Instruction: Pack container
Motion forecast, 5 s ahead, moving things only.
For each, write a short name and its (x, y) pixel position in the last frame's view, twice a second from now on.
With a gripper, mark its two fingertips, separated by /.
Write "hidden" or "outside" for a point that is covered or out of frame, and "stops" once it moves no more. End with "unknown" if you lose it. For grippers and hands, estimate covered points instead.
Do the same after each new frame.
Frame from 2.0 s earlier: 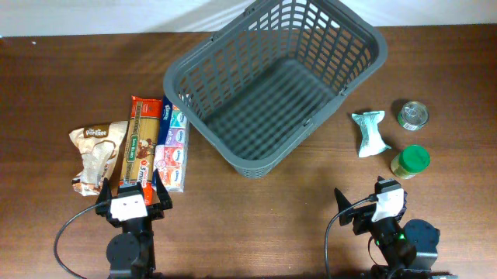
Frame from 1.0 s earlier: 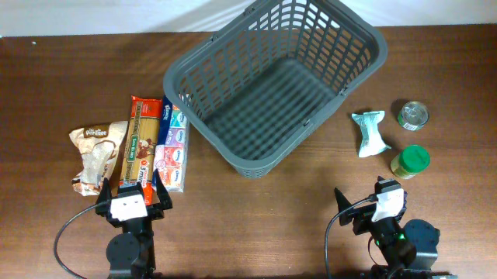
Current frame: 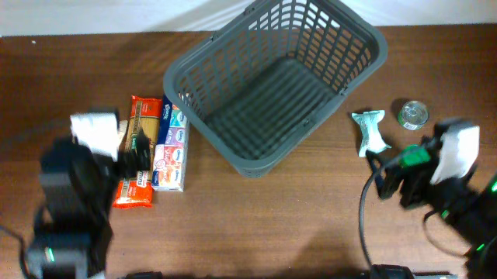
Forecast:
grey plastic basket: (276, 84) (276, 84) (276, 84) (276, 84) (276, 84) (275, 81) (274, 77) (284, 71) (286, 66) (283, 62) (287, 64)
left gripper: (97, 139)/(143, 133) (104, 110)/(145, 106) (107, 105)/(148, 101) stops
right gripper: (370, 157)/(415, 147) (374, 65)/(393, 47) (366, 39)/(372, 18) (360, 39)/(364, 18) (355, 40)/(359, 22) (359, 47)/(366, 32) (365, 57)/(376, 48) (376, 68)/(390, 62) (375, 71)/(389, 66) (371, 68)/(386, 65) (371, 65)/(387, 66)

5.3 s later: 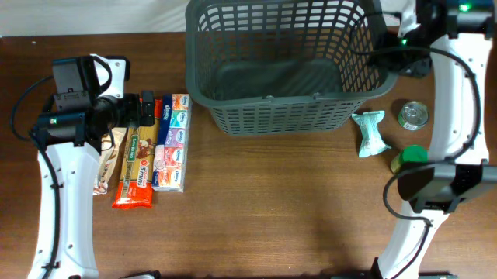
multicolour tissue multipack: (171, 143) (171, 143) (171, 143) (168, 143) (164, 136) (158, 115) hidden hidden (285, 38) (279, 69) (279, 79)
orange spaghetti packet: (139, 152) (139, 152) (139, 152) (139, 152) (143, 149) (158, 139) stops
left gripper: (107, 105)/(148, 101) (116, 108)/(155, 106) (139, 124)/(173, 124) (148, 127)/(177, 128) (151, 122)/(175, 122) (151, 91)/(175, 93) (186, 49)/(206, 54) (221, 8)/(237, 16) (282, 26)/(284, 56) (252, 30)/(264, 55) (154, 44)/(187, 54)

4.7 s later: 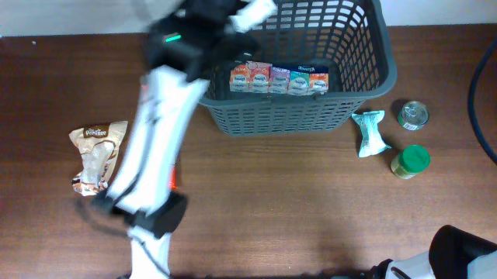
orange spaghetti packet: (158, 139) (158, 139) (158, 139) (158, 139) (154, 115) (149, 59) (202, 19) (276, 41) (273, 80) (273, 95) (273, 98)
left gripper: (233, 23)/(252, 45) (101, 58)/(143, 60) (137, 105)/(169, 105) (143, 118)/(176, 116) (148, 92)/(163, 91) (146, 42)/(163, 43) (207, 14)/(220, 24) (285, 38)/(286, 56) (283, 60)/(286, 80) (279, 34)/(292, 61) (136, 27)/(171, 38)

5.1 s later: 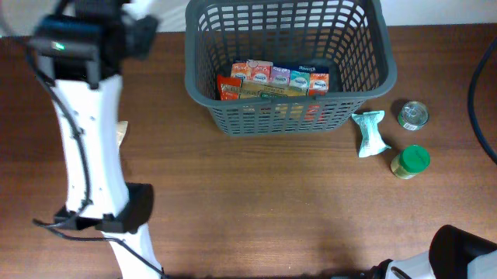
beige and brown pouch: (97, 157) (97, 157) (97, 157) (97, 157) (96, 151) (99, 100) (189, 15) (321, 58) (318, 70) (306, 80) (303, 82)
left gripper: (113, 27)/(150, 35) (75, 96)/(108, 97) (71, 130)/(100, 128) (70, 149)/(96, 147) (78, 151)/(102, 149) (76, 97)/(94, 96) (163, 16)/(178, 20) (305, 48)/(306, 68) (280, 36)/(291, 57) (243, 20)/(267, 41) (111, 22)/(150, 24)

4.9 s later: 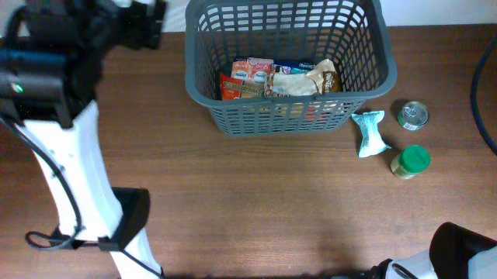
green-lidded jar: (410, 161) (410, 161) (410, 161) (410, 161) (410, 161) (409, 164) (427, 145) (430, 88) (362, 29) (340, 72) hidden
left gripper: (120, 19)/(159, 22) (48, 37)/(89, 36) stops
right gripper: outside outside (421, 118)/(460, 138) (408, 135)/(443, 156) (398, 149)/(428, 170) (401, 152)/(425, 170) (423, 132)/(443, 152) (427, 75)/(440, 101) (357, 19)/(365, 50) (326, 59)/(345, 82) (344, 57)/(367, 77)

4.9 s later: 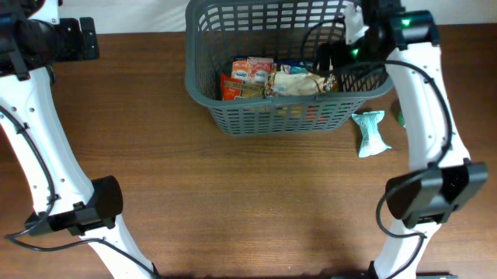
right gripper: (318, 60)/(342, 81) (447, 43)/(470, 64) (432, 72)/(464, 96) (420, 91)/(455, 114) (411, 92)/(444, 113) (401, 94)/(433, 112) (402, 95)/(432, 111) (405, 91)/(436, 109) (417, 92)/(449, 109) (409, 104)/(437, 120) (406, 109)/(432, 124)

